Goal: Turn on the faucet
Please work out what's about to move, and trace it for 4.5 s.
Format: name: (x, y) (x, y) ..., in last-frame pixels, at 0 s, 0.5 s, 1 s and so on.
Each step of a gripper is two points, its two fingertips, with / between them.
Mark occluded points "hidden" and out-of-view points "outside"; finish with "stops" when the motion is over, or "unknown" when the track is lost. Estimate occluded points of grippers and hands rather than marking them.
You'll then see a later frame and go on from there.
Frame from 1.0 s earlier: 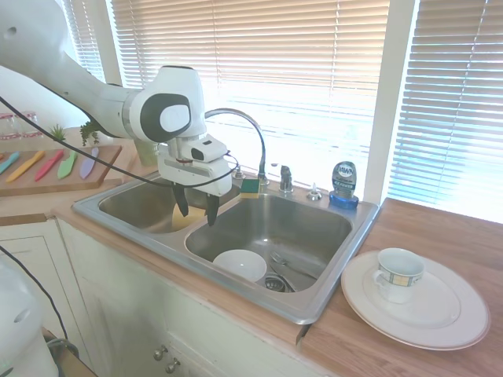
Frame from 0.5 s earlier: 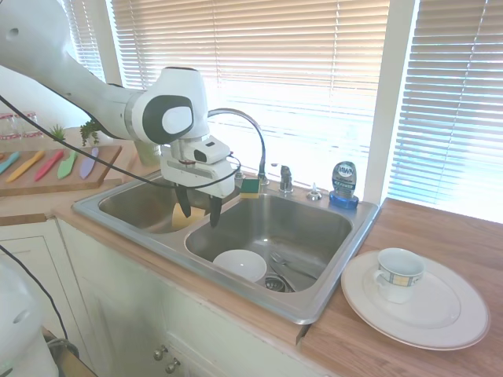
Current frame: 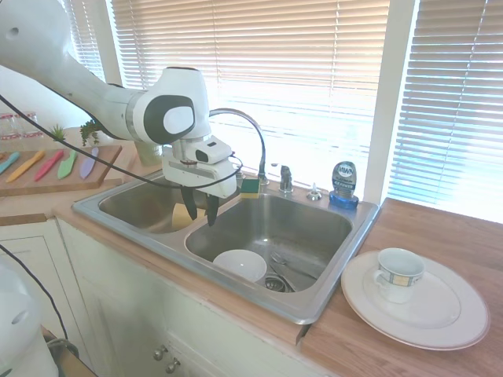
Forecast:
gripper: (215, 225)/(196, 218) (210, 222)/(203, 219) (230, 205)/(229, 205) (257, 189)/(257, 189) (272, 172)/(272, 172) (278, 162)/(278, 162) (282, 152)/(282, 152) (278, 168)/(278, 168) (254, 195)/(254, 195) (216, 210)/(216, 210)

